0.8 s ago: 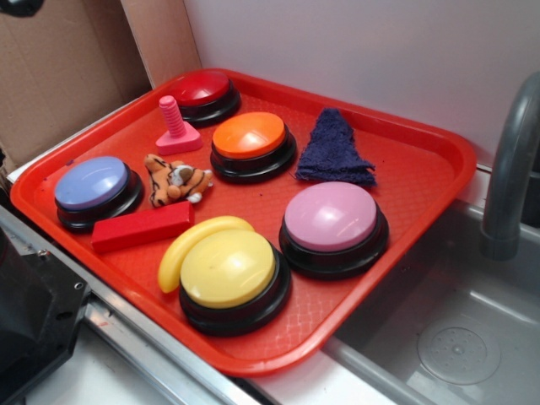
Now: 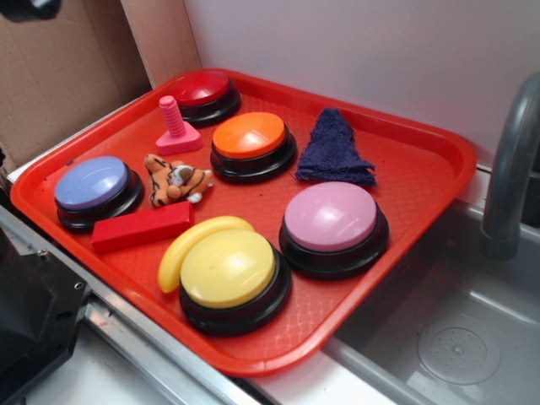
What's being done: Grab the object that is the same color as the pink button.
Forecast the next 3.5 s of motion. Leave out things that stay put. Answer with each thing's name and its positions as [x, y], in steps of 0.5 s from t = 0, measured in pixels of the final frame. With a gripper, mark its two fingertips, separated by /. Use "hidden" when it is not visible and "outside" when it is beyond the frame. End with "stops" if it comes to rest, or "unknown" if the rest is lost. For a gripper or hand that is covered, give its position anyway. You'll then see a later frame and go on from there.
pink toy bolt: [176, 130] [176, 130] [176, 130] [176, 130] [176, 130] [176, 130] [181, 129] [164, 112]
robot's right gripper: outside/[37, 1] [32, 39]/[99, 19] [78, 64]/[139, 41] [104, 89]/[160, 67] [131, 103]/[183, 84] [145, 108]/[194, 91] [166, 106]/[193, 94] [148, 91]/[176, 80]

